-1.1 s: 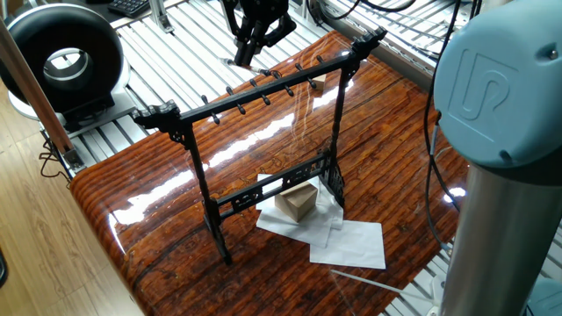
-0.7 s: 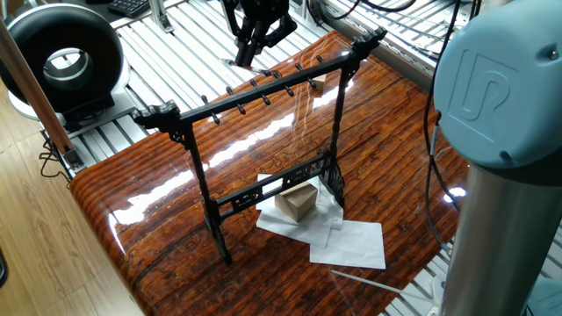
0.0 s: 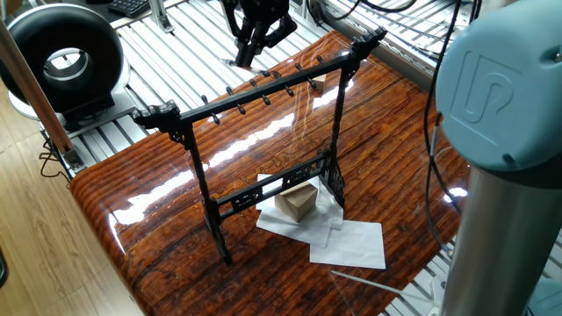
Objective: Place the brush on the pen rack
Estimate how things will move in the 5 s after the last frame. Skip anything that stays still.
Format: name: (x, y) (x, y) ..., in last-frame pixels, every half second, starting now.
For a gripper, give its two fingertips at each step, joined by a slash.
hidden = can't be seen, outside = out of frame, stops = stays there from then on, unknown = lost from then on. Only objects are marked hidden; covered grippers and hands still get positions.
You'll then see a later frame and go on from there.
wooden calligraphy brush: (245, 67) (246, 68) (247, 68) (248, 67) (249, 66) (247, 82) (248, 153) (251, 164) stops
gripper: (242, 66)/(242, 66) (242, 66)/(242, 67) (244, 66)/(244, 66) (245, 66)/(245, 66) (245, 65)/(251, 66) (236, 61)/(251, 63) (234, 58)/(249, 60) (233, 56)/(246, 58) (234, 58)/(240, 59) (238, 57)/(243, 58) (263, 54)/(264, 54)

